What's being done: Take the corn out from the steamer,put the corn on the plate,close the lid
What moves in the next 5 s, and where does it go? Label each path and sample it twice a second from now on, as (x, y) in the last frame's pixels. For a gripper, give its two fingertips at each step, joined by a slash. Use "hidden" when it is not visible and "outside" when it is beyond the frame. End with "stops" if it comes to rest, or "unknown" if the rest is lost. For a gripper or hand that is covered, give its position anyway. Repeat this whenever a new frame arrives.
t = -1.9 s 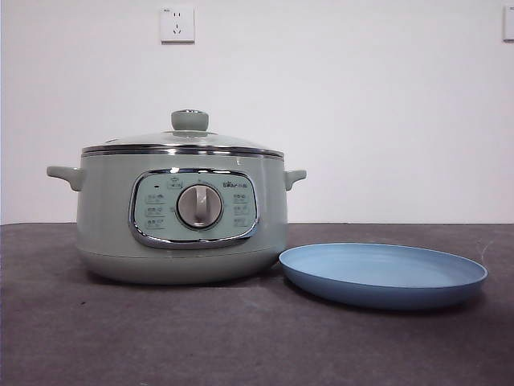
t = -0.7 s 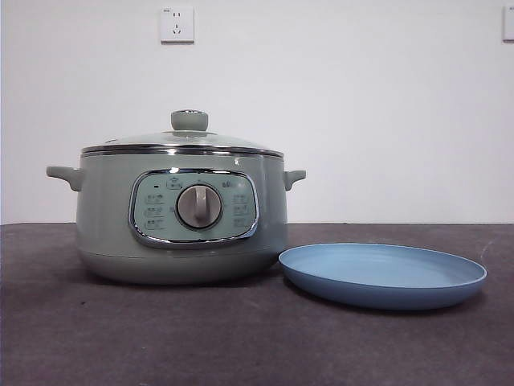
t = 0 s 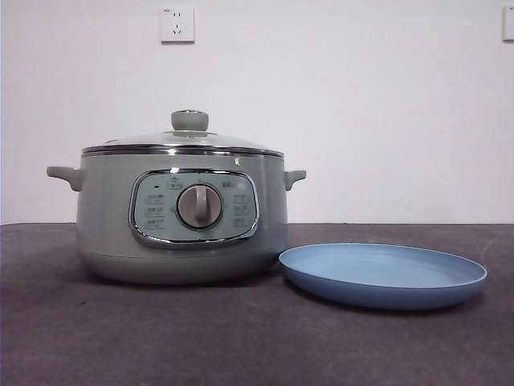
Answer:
glass lid with green knob: (183, 139) (183, 139) (183, 139) (183, 139) (183, 139) (183, 139) (183, 139) (183, 139) (179, 122) (155, 79) (98, 4)
left gripper: outside outside outside (91, 14)/(142, 4) (150, 89)/(199, 66) (161, 117)/(213, 106) (171, 131)/(217, 129) (175, 130)/(211, 128) (170, 105)/(208, 104) (147, 53)/(187, 54) outside
right gripper: outside outside (429, 0)/(486, 5) (417, 0)/(479, 20) (414, 0)/(478, 27) (414, 0)/(478, 27) (414, 0)/(478, 28) (415, 0)/(480, 29) (415, 0)/(480, 30) (406, 0)/(470, 17) (348, 0)/(413, 11)

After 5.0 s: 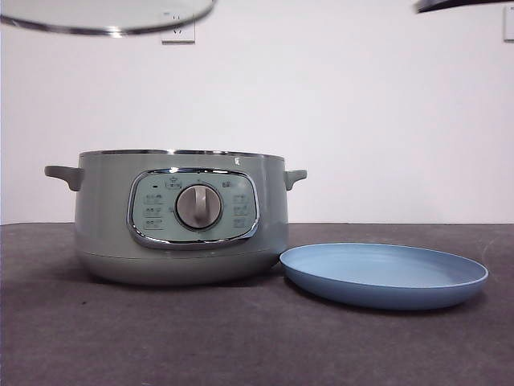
glass lid with green knob: (98, 4) hidden hidden hidden hidden hidden hidden (45, 0) (64, 4) (84, 12) (93, 21)
yellow corn cob: hidden hidden hidden hidden hidden hidden hidden (326, 30) (391, 130) (391, 235) (385, 262)
right gripper: (352, 0)/(417, 10) (255, 9)/(317, 49) (185, 51)/(248, 91) (153, 136)/(220, 153) (153, 197)/(203, 202) (158, 210)/(194, 212) (191, 127)/(221, 126) (295, 27)/(326, 21) (355, 134)/(387, 120) (355, 225)/(382, 220) (347, 250)/(383, 247)

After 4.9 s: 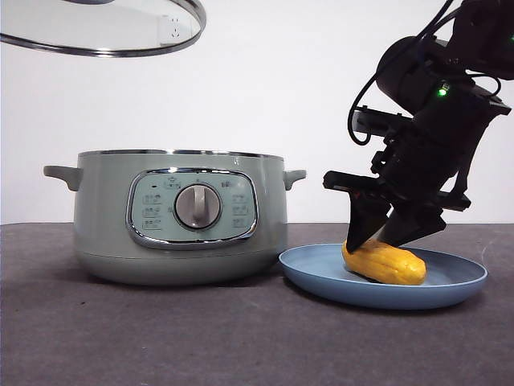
glass lid with green knob: (89, 14) (103, 39) (138, 75) (182, 116) (184, 128) (183, 136) stops
left gripper: outside (88, 3)/(132, 1) (130, 52)/(170, 51) (173, 99)/(210, 97) (175, 116)/(211, 114) (175, 127)/(211, 126) (173, 128)/(209, 128) (170, 129)/(211, 127) (158, 114)/(208, 106) (119, 68)/(172, 48) (66, 30)/(107, 3)
right gripper: (350, 252)/(377, 246) (339, 242)/(398, 247) (366, 89)/(440, 112) (404, 17)/(481, 51) (413, 15)/(491, 51) (418, 15)/(497, 52) (418, 15)/(497, 52) (418, 16)/(497, 52) (417, 15)/(495, 52) (420, 18)/(496, 61) (436, 30)/(502, 82)

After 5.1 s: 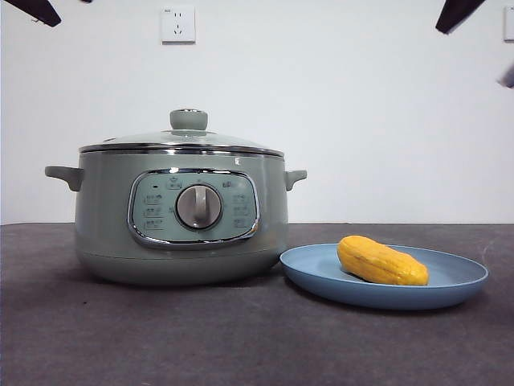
left gripper: (57, 23)/(88, 1) (61, 20)/(73, 11) (63, 19)/(67, 14) (62, 8)/(67, 5) outside outside outside outside outside outside outside
right gripper: (442, 31)/(501, 84) (457, 45)/(480, 63) (463, 51)/(472, 55) (463, 51)/(472, 55) (463, 51)/(472, 55) (463, 51)/(472, 55) (463, 51)/(472, 55) (463, 51)/(472, 55) (463, 51)/(472, 55) (462, 47)/(471, 52) outside

